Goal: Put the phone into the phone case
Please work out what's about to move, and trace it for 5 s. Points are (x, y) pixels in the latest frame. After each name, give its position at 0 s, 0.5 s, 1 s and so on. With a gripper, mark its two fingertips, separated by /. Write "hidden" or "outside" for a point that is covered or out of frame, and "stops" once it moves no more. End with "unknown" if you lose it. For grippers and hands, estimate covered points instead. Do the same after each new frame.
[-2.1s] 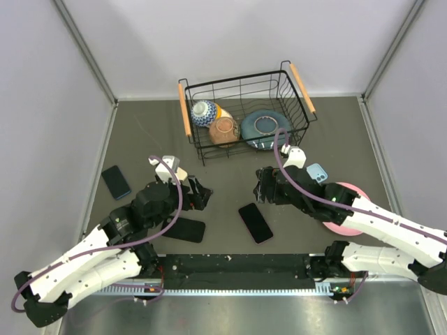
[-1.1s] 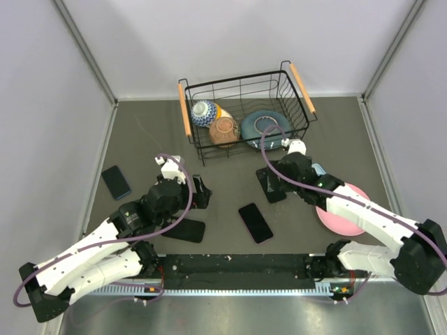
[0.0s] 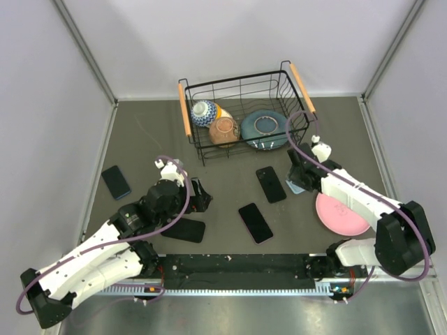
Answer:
light blue phone case: (307, 179) (307, 179) (307, 179) (306, 176) (300, 167) (267, 174) (223, 202) (222, 210) stops
robot's left gripper: (189, 197)/(210, 196) (188, 198)/(209, 197) (186, 197)/(208, 196) (186, 197)/(208, 196) (188, 199)/(209, 200) (183, 195)/(204, 195) (178, 196)/(200, 195) (177, 197)/(199, 196) (181, 198)/(203, 198) (181, 198)/(203, 198) (184, 195)/(204, 196)
robot's right gripper: (292, 178)/(303, 184) (299, 183)/(305, 188) (300, 186)/(306, 192) (301, 191)/(302, 191) (309, 175)/(309, 175) (270, 181)/(270, 181) (236, 210)/(236, 210) (229, 219)/(250, 214) (243, 231)/(264, 219) (249, 235)/(269, 224) (253, 232)/(268, 224)

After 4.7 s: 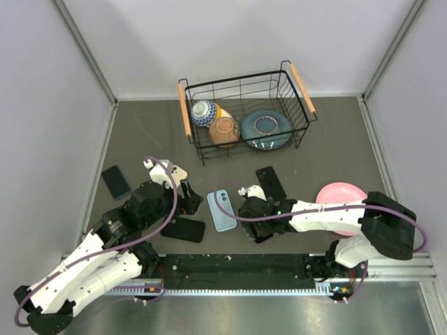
black phone with purple edge: (256, 223) (258, 222) (256, 214) (251, 210) (248, 214) (247, 203) (242, 186) (239, 177) (243, 182) (237, 198) (227, 219)
robot's left gripper: (182, 197)/(202, 198) (191, 192)/(209, 193) (209, 195)/(224, 197) (228, 200)/(239, 201) (240, 202)/(240, 202) (236, 188)/(236, 188) (223, 175)/(223, 175) (222, 176)/(222, 176) (218, 189)/(221, 186) (215, 200)/(221, 207) (220, 214)/(220, 223)
robot's right gripper: (250, 234)/(268, 224) (255, 232)/(270, 224) (256, 226)/(270, 217) (250, 222)/(261, 210) (249, 226)/(259, 213) (251, 210)/(265, 202) (251, 198)/(259, 198) (242, 185)/(247, 185) (248, 181)/(248, 181) (251, 209)/(251, 208) (234, 228)/(235, 227)

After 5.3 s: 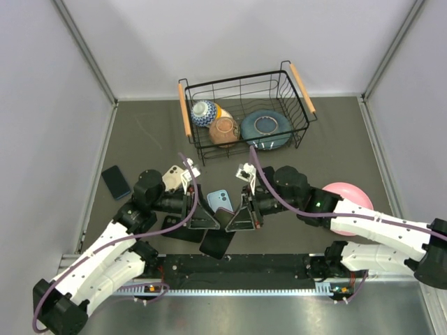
black phone with purple edge: (219, 233) (221, 224) (224, 215) (227, 204) (229, 203) (226, 207) (223, 207) (221, 205) (220, 205) (222, 206) (224, 208)
robot's left gripper: (221, 221)/(220, 225) (224, 212)/(224, 212) (222, 201)/(222, 201) (210, 198)/(216, 196) (198, 207)/(198, 207) (200, 206)/(200, 206) (205, 207)/(205, 207) (207, 210)/(207, 210) stops
robot's right gripper: (226, 227)/(226, 226) (228, 218)/(230, 212) (231, 209)/(232, 208) (235, 203)/(235, 203) (232, 196)/(232, 196) (229, 203)/(229, 203) (225, 203)/(225, 203) (224, 200)/(224, 200) (223, 202)/(223, 202) (225, 203)/(225, 203) (230, 206)/(237, 208)

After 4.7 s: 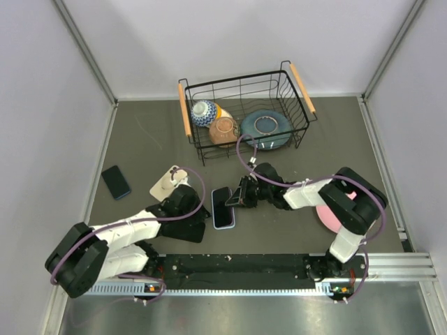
robot's left gripper: (211, 215)/(211, 215) (207, 206)/(210, 204) (210, 213)/(216, 211) (215, 213)/(220, 211) (217, 215)/(221, 214) (218, 215)/(222, 214) (218, 215)/(222, 214) (217, 216)/(223, 214) (217, 216)/(223, 215) (218, 217)/(224, 215) (212, 210)/(224, 208)
robot's right gripper: (226, 204)/(228, 205) (231, 204)/(243, 207) (227, 207)/(240, 209) (220, 212)/(234, 212) (224, 212)/(233, 215) (229, 213)/(233, 215) (232, 215)/(232, 215) (230, 213)/(233, 215) (232, 215)/(232, 215) (229, 214)/(231, 215) (234, 207)/(234, 207)

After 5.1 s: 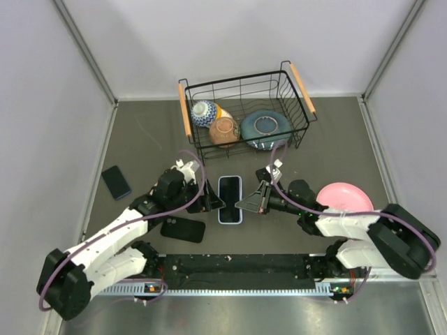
light blue phone case: (230, 200) (231, 199) (231, 203) (232, 205) (232, 207) (232, 214) (231, 222) (234, 223) (235, 219) (236, 215) (236, 208)
black phone with purple edge: (230, 200) (231, 199) (231, 203) (232, 205) (232, 207) (232, 214) (231, 222) (234, 223) (235, 219) (236, 215) (236, 208)
robot's left gripper: (211, 206)/(224, 204) (218, 201)/(227, 203) (226, 203)/(226, 203) (227, 204)/(227, 204) (227, 204)/(227, 204) (226, 210)/(227, 211) (226, 220)/(227, 221) (228, 222)/(228, 223) (230, 217)/(230, 217) (230, 213)/(231, 212) (230, 207)/(231, 207)
robot's right gripper: (236, 204)/(236, 204) (239, 202)/(239, 202) (238, 208)/(238, 208) (240, 217)/(240, 216) (238, 221)/(238, 221) (241, 216)/(244, 215) (241, 207)/(246, 203) (244, 204)/(245, 203) (250, 200)/(250, 200) stops

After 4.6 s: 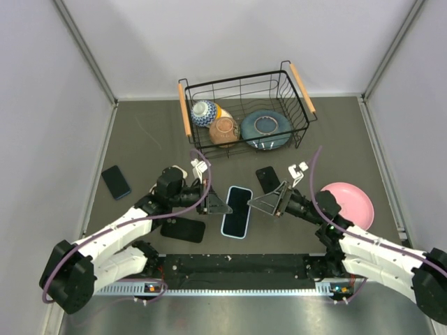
robot's left gripper: (231, 210)/(232, 210) (230, 205)/(231, 205) (232, 202)/(232, 202) (230, 205)/(230, 205) (208, 197)/(224, 198) (190, 192)/(209, 195) (186, 196)/(205, 199) (185, 195)/(203, 197) (179, 196)/(198, 196) (173, 199)/(192, 192) (169, 219)/(180, 204)
robot's right gripper: (248, 201)/(250, 202) (250, 202)/(255, 203) (246, 198)/(252, 199) (245, 193)/(245, 193) (247, 203)/(247, 203) (247, 206)/(248, 206) (252, 199)/(252, 199) (238, 208)/(238, 208) (241, 190)/(253, 189) (252, 185)/(274, 180) (253, 185)/(274, 181)

